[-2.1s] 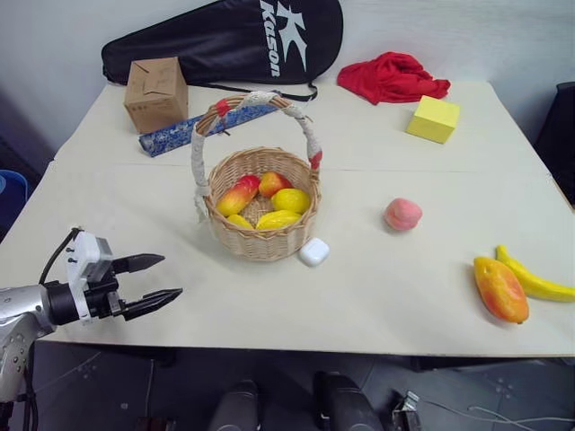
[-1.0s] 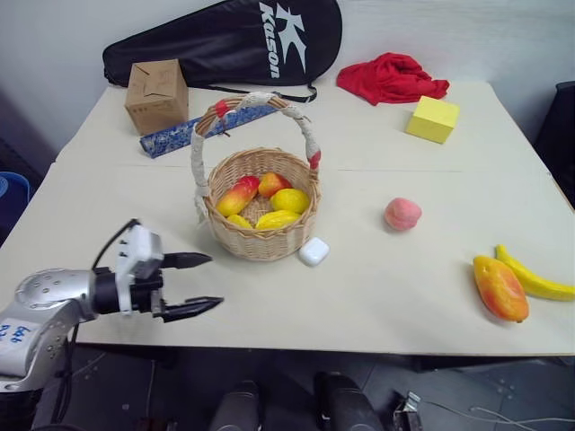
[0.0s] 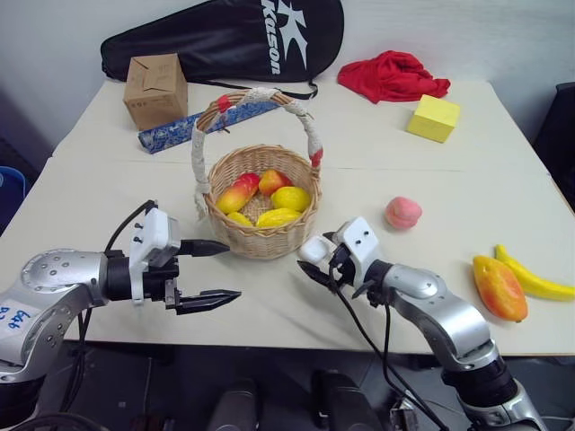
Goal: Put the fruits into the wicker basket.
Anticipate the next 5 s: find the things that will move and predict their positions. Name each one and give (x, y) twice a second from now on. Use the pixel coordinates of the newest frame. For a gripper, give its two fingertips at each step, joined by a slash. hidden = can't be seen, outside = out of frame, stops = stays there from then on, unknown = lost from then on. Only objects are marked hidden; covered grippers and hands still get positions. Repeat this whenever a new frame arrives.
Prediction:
white earbud case: (314, 251) (310, 244) (319, 242) hidden hidden hidden (570, 307) hidden hidden (573, 310) (573, 312)
pink peach: (402, 213) (391, 209) (394, 210) (394, 210) (392, 209) (391, 209) (394, 209) (404, 210) (386, 205) (323, 187) (265, 185)
orange-yellow papaya: (500, 288) (487, 280) (491, 282) (490, 281) (490, 279) (488, 279) (491, 280) (503, 286) (490, 277) (490, 277) (496, 281)
yellow banana: (534, 279) (521, 271) (526, 273) (525, 271) (524, 268) (522, 268) (526, 270) (537, 276) (526, 268) (525, 267) (531, 271)
wicker basket: (261, 186) (249, 187) (252, 186) (251, 187) (250, 187) (248, 187) (251, 186) (262, 182) (252, 182) (250, 183) (255, 182)
left gripper: (230, 248)/(242, 294) (234, 242)/(247, 286) (259, 238)/(272, 284) (283, 242)/(296, 289) (282, 238)/(296, 286) (269, 236)/(282, 282) (269, 217)/(282, 264) (271, 191)/(285, 239) (267, 173)/(282, 224) (211, 171)/(232, 215) (234, 176)/(253, 224)
right gripper: (323, 234)/(296, 261) (316, 234)/(296, 252) (326, 234)/(304, 251) outside outside (564, 254)/(540, 269) (498, 172)/(469, 194) (408, 186)/(383, 209) (392, 195)/(369, 214) (329, 179)/(304, 203) (338, 175)/(311, 199)

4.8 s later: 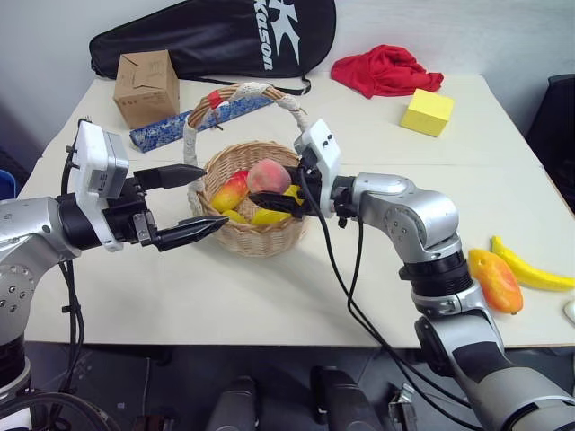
pink peach: (269, 179) (259, 195) (252, 199) (254, 199) (251, 199) (253, 199) hidden (247, 199) (249, 199) (251, 199) (255, 198)
orange-yellow papaya: (495, 281) (497, 281) (492, 277) (491, 278) (418, 238) (305, 186) (246, 199) (237, 204) (236, 205) (238, 204) (242, 203)
yellow banana: (530, 271) (532, 271) (527, 268) (528, 268) (524, 266) (527, 269) (528, 269) (522, 265) (489, 252) (404, 224) (292, 177)
left gripper: (207, 172)/(229, 218) (274, 182)/(288, 233) (293, 194)/(304, 245) (293, 195)/(304, 246) (258, 185)/(273, 233) (225, 175)/(244, 220) (232, 172)/(251, 217) (267, 177)/(283, 226) (267, 178)/(282, 226) (230, 170)/(250, 215) (209, 161)/(231, 205)
right gripper: (272, 169)/(247, 196) (437, 185)/(406, 204) (523, 238)/(490, 255) (516, 270)/(482, 279) (434, 239)/(404, 256) (319, 188)/(291, 212) (323, 185)/(298, 204) (471, 229)/(443, 244) (492, 238)/(467, 248) (402, 210)/(383, 225) (288, 160)/(270, 177)

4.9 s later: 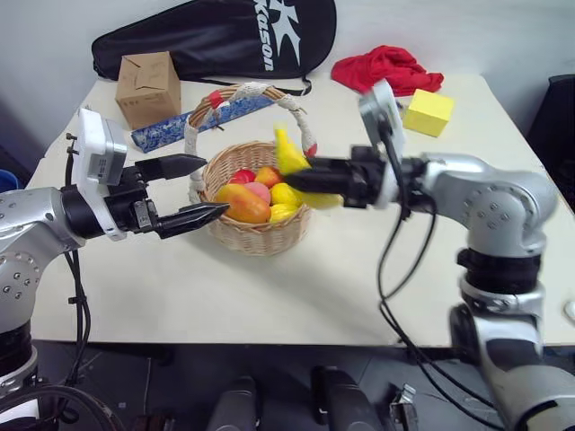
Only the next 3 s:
white earbud case: (573, 312) (573, 309) (569, 304) (568, 302) hidden hidden (573, 308)
pink peach: (255, 198) hidden (242, 198) (239, 195) (296, 176) (384, 180) (453, 203)
orange-yellow papaya: (243, 203) (240, 206) (233, 206) (225, 197) (275, 166) (365, 161) (441, 179)
yellow banana: (302, 175) (252, 184) (259, 176) (260, 174) (324, 159) (419, 166) (494, 189)
wicker basket: (255, 182) (251, 182) (242, 182) (237, 176) (302, 153) (400, 161) (475, 190)
left gripper: (208, 162)/(230, 206) (214, 158)/(237, 201) (225, 152)/(247, 197) (229, 150)/(252, 195) (237, 147)/(259, 193) (261, 147)/(279, 195) (286, 153)/(300, 201)
right gripper: (300, 161)/(282, 179) (241, 157)/(223, 171) (284, 154)/(265, 168) (294, 150)/(278, 160) (361, 135)/(348, 142) (465, 157)/(443, 164) (561, 207)/(521, 215)

